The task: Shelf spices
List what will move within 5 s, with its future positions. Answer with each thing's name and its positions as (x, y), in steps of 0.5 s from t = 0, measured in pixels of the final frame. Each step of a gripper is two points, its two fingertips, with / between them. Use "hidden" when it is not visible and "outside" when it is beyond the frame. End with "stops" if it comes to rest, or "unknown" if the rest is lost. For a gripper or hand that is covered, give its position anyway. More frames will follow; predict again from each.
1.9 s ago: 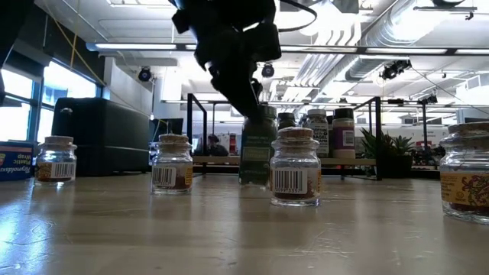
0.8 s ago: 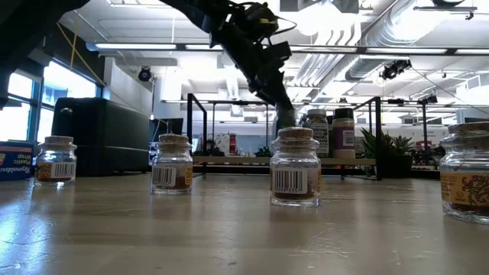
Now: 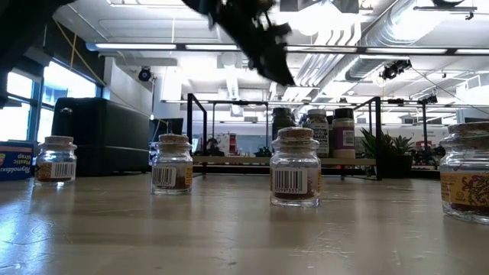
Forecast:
robot's left gripper: (286, 87)/(293, 87) (245, 126)/(249, 125) (268, 127)/(269, 126) (268, 124)/(268, 124) (280, 136)/(281, 136) (292, 126)/(292, 126) (297, 120)/(297, 120) (270, 127)/(270, 127) (265, 129)/(265, 129) (275, 127)/(275, 127) (269, 133)/(269, 133)

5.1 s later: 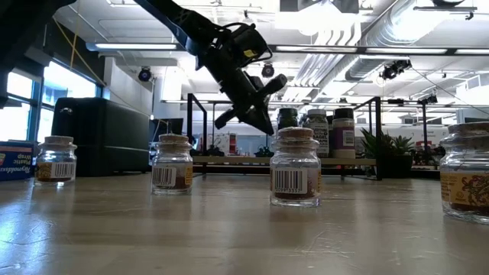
green spice bottle: (287, 133) (297, 133) stops
robot's left gripper: (272, 133)/(272, 133) (281, 134)/(281, 134) (272, 133)/(272, 133) (280, 124)/(280, 124) (274, 121)/(274, 121) (280, 123)/(280, 122) (274, 116)/(274, 116) (279, 122)/(279, 122) (275, 118)/(275, 118) (280, 123)/(280, 123) (285, 123)/(285, 123)

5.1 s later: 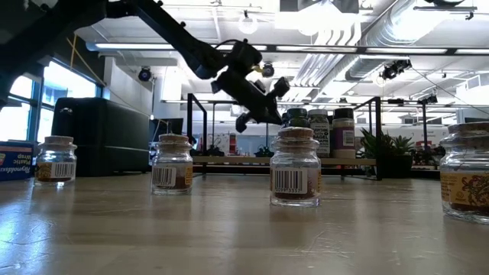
robot's left gripper: (283, 122)/(283, 122) (280, 119)/(280, 119) (282, 117)/(282, 117) (286, 121)/(286, 121) (276, 124)/(276, 124) (291, 122)/(291, 122) (291, 120)/(291, 120) (272, 116)/(272, 116) (282, 120)/(282, 120) (285, 122)/(285, 122) (272, 99)/(272, 99)

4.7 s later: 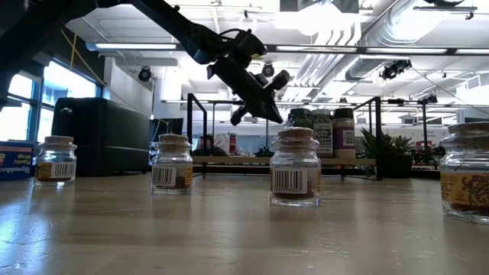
corked glass spice jar: (469, 173) (469, 173) (469, 173) (469, 173) (471, 172) (430, 153) (325, 109) (263, 106) (263, 129) (265, 144) (267, 146)
robot's left gripper: (282, 121)/(282, 121) (258, 66)/(258, 66) (171, 4)/(171, 4) outside outside outside outside outside outside outside outside
robot's right gripper: outside outside outside/(372, 8) (476, 68)/(427, 105) outside/(467, 174) (479, 153)/(456, 162) (287, 15)/(293, 31) (261, 109)/(266, 112) (261, 139)/(265, 141) (265, 142)/(271, 142) (264, 139)/(270, 139)

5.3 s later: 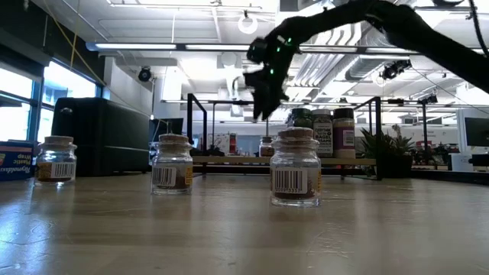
corked glass spice jar: (57, 161) (57, 161) (57, 161) (57, 161) (92, 126) (165, 77) (216, 85) (266, 92) (269, 113) (271, 138) (275, 145)
robot's left gripper: outside (106, 48)/(114, 38) (86, 124)/(66, 120) (71, 153)/(42, 152) (72, 151)/(63, 146) (214, 55)/(221, 42) (287, 67)/(298, 59) (269, 105)/(278, 103) (262, 116)/(269, 115) (265, 133)/(272, 133) (261, 129)/(271, 130)
robot's right gripper: (255, 118)/(262, 120) (257, 32)/(263, 38) (266, 5)/(273, 15) outside outside outside outside outside stops

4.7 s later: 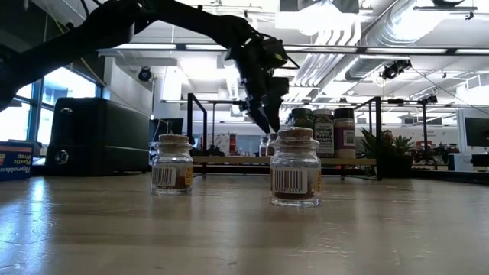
robot's left gripper: (267, 132)/(275, 132) (263, 118)/(272, 117) (276, 119)/(276, 119) (275, 133)/(275, 133) (271, 134)/(271, 134) (268, 134)/(268, 134) (266, 130)/(266, 130) (246, 99)/(247, 97) (205, 92)/(206, 89) (227, 39)/(234, 15) (138, 119)/(134, 95)

